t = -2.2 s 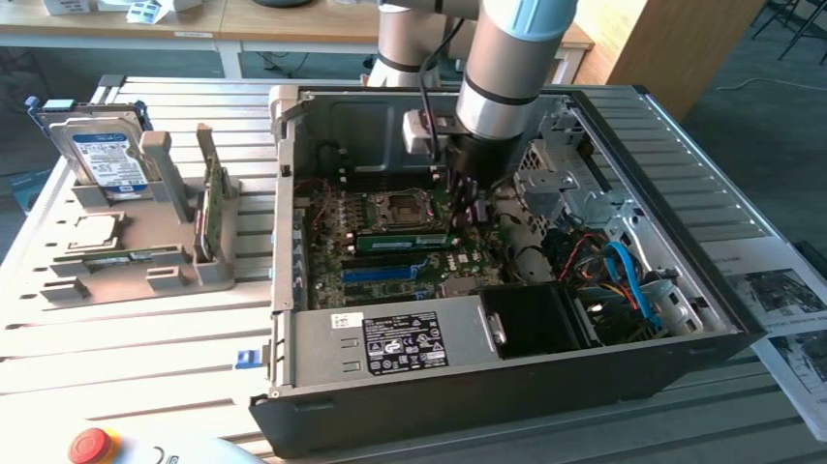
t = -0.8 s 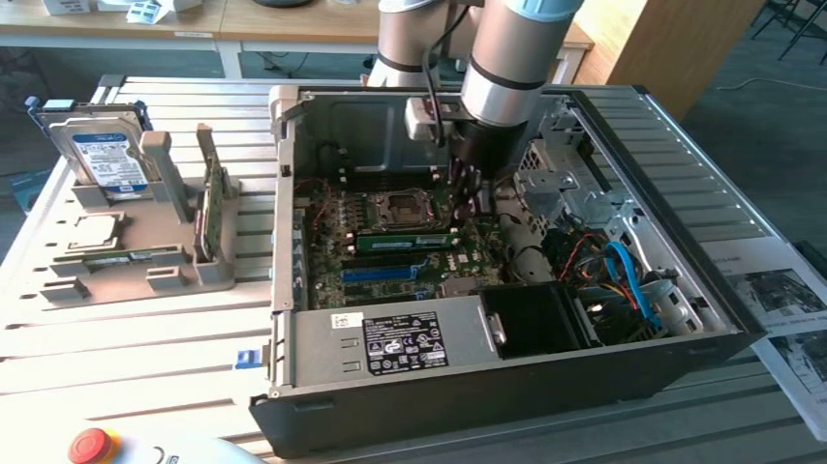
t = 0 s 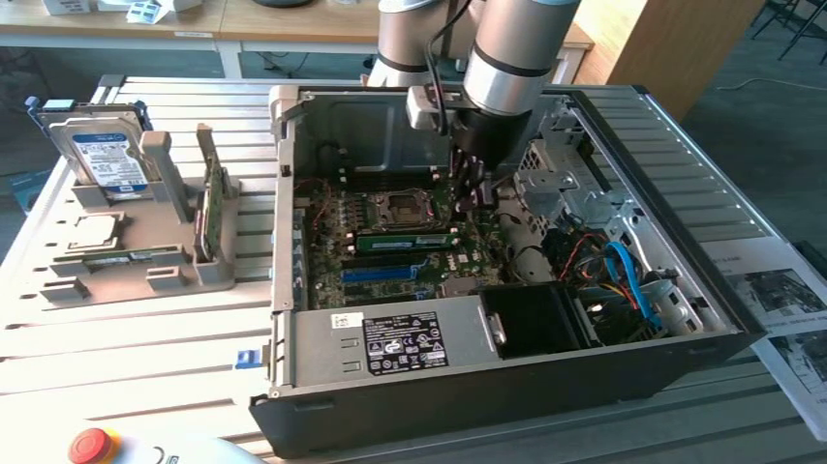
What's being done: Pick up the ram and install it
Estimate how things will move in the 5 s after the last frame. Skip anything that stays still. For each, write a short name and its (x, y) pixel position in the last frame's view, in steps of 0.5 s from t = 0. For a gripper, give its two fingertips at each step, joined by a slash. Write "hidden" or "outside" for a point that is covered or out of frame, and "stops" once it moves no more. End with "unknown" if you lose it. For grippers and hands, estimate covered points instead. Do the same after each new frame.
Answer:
gripper: (454, 219)/(454, 219) (454, 219)/(454, 219) (452, 219)/(453, 220) (447, 219)/(447, 219) (439, 219)/(439, 219) (431, 219)/(431, 220) (421, 219)/(421, 220) (410, 219)/(411, 220) (402, 220)/(402, 220) stops

